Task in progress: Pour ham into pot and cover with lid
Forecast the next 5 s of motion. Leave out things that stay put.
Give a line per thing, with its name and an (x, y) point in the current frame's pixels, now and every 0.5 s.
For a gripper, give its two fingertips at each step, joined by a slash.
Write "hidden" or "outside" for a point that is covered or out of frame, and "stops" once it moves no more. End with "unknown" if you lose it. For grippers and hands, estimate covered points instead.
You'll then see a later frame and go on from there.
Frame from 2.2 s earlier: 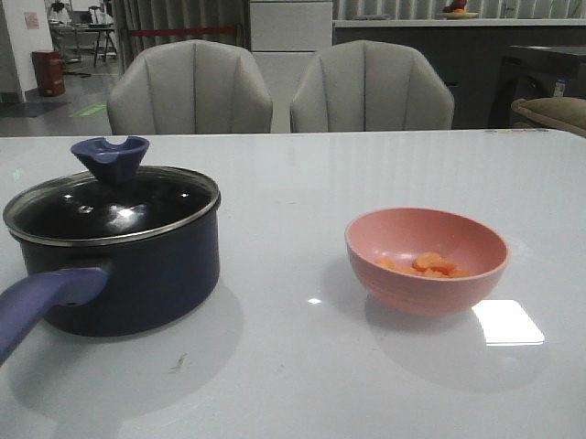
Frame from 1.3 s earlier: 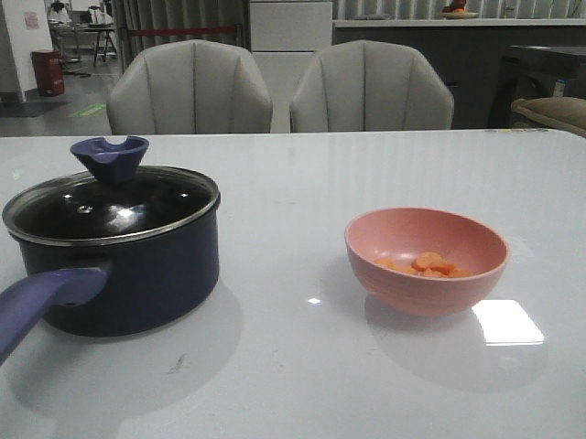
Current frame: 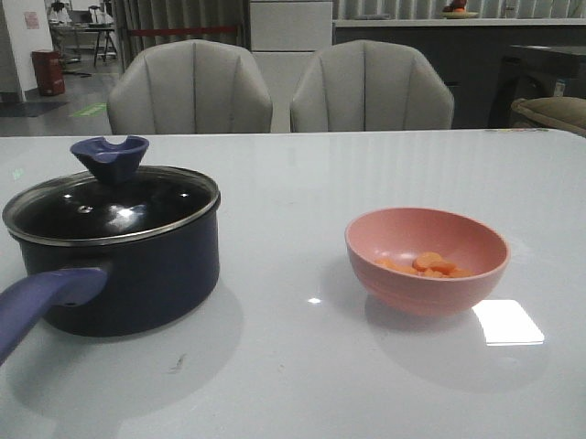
glass lid with blue knob: (112, 197) (112, 197) (112, 197) (112, 197) (112, 197) (112, 197) (105, 180) (84, 140) hidden hidden hidden
robot's left gripper: outside outside outside (55, 118)/(126, 108) (159, 165)/(223, 162) (163, 211)/(227, 208) (171, 216)/(221, 215) (138, 155)/(188, 154) outside outside outside

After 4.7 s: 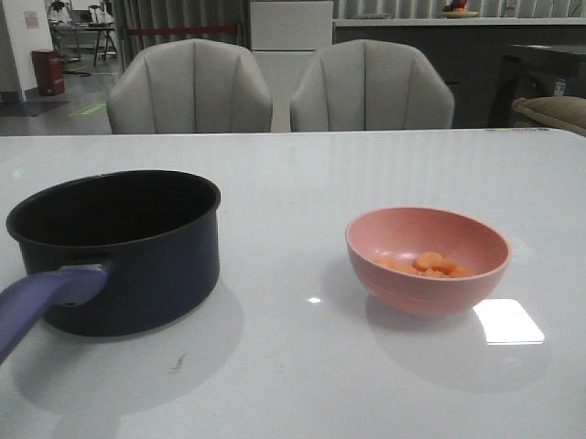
pink bowl: (428, 261) (428, 261) (428, 261) (428, 261) (428, 261) (428, 261) (428, 261) (428, 261) (428, 261) (428, 261) (396, 235)
orange ham slices: (425, 268) (425, 268) (425, 268) (425, 268) (425, 268) (425, 268) (425, 268) (425, 268) (425, 268) (425, 268) (393, 248)
robot's right gripper: outside outside outside outside outside outside outside outside outside (462, 181)/(519, 186) (468, 212)/(486, 213)

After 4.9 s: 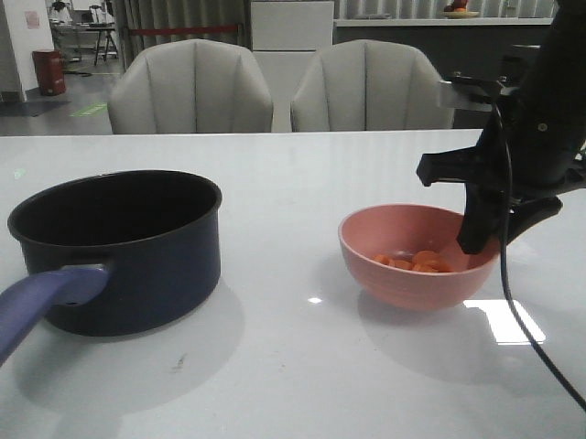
pink bowl: (419, 256) (320, 170) (221, 84) (126, 76) (85, 111) (90, 84) (109, 81) (132, 91) (223, 148) (315, 205) (403, 259)
orange ham slices: (417, 265) (318, 193) (219, 121) (140, 128) (108, 167) (123, 162) hidden hidden hidden hidden hidden
robot's right gripper: (468, 212)/(486, 214) (444, 161)/(461, 162) (285, 31)/(301, 31) (185, 1)/outside (135, 13)/outside outside outside (209, 22)/(227, 18) (424, 83)/(439, 83) (448, 191)/(464, 191) (440, 169)/(478, 169)

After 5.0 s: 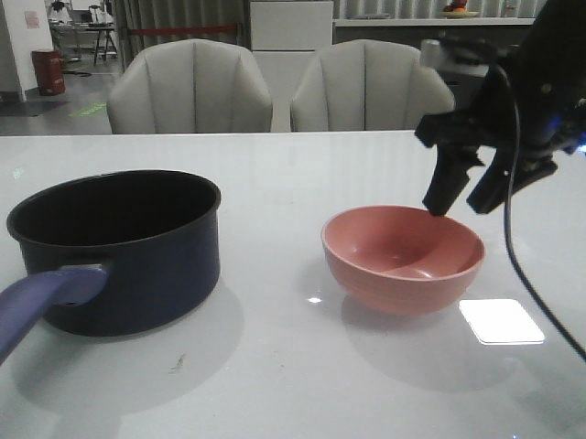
robot's right gripper: (439, 177)/(478, 177) outside outside stops

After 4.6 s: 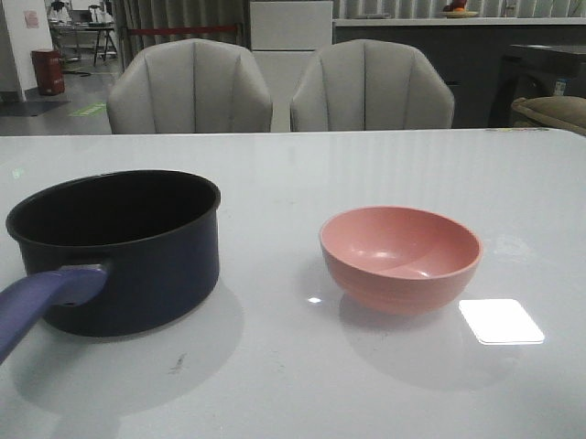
glass lid with blue knob: hidden hidden hidden (43, 130) (109, 180) (109, 198) stops
robot's left gripper: outside outside outside (111, 136)/(154, 134) (169, 190)/(210, 192) (172, 209)/(212, 211) (179, 187)/(231, 187) (204, 78)/(265, 65) (64, 42)/(134, 35) outside outside

